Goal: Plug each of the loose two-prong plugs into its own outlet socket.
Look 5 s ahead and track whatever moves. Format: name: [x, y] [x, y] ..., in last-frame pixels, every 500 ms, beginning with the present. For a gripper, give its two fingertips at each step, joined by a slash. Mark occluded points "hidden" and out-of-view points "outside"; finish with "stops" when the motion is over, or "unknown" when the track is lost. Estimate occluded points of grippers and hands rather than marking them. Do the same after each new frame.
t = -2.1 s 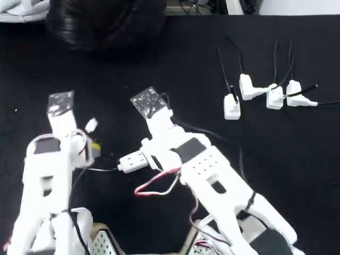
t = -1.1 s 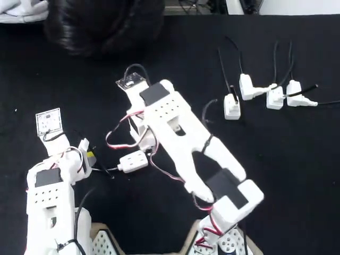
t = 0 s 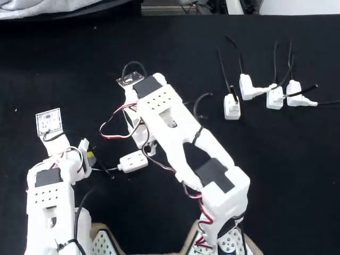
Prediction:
white outlet socket with black cord: [133, 161] [133, 161] [133, 161] [133, 161] [133, 161] [134, 162] [134, 162] [133, 160] [134, 171] hidden hidden
white two-prong plug with black cord: [150, 147] [146, 152] [144, 154] [142, 155] [141, 155] [140, 156] [139, 157] [138, 154] hidden hidden hidden
left gripper: [89, 168]/[81, 170] [89, 168]/[81, 170] [89, 168]/[81, 170] [89, 168]/[81, 170] [86, 168]/[78, 170] [83, 168]/[75, 171] [81, 167]/[73, 171] [78, 167]/[70, 171] [53, 165]/[46, 172] stops
right gripper: [147, 150]/[155, 143] [141, 155]/[149, 149] [139, 156]/[147, 150] [137, 157]/[146, 150] [136, 157]/[145, 151] [136, 159]/[144, 152] [134, 159]/[143, 152] [133, 157]/[142, 150] [137, 173]/[138, 163] [152, 154]/[157, 145] [179, 126]/[188, 121]

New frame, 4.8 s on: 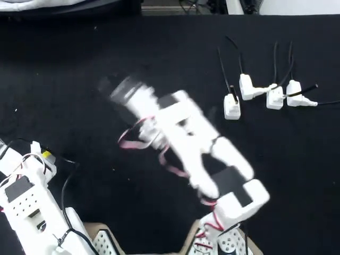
left gripper: [53, 165]/[46, 172] [56, 163]/[49, 171] [57, 163]/[50, 170] [64, 159]/[56, 165] [79, 158]/[69, 161] [93, 172]/[82, 172] [94, 176]/[82, 177] stops
right gripper: [161, 142]/[168, 134] [205, 103]/[216, 102] [202, 96]/[216, 95] [205, 103]/[227, 100] [211, 143]/[237, 140] [204, 160]/[226, 156] [211, 168]/[232, 168] [215, 170]/[236, 170] stops

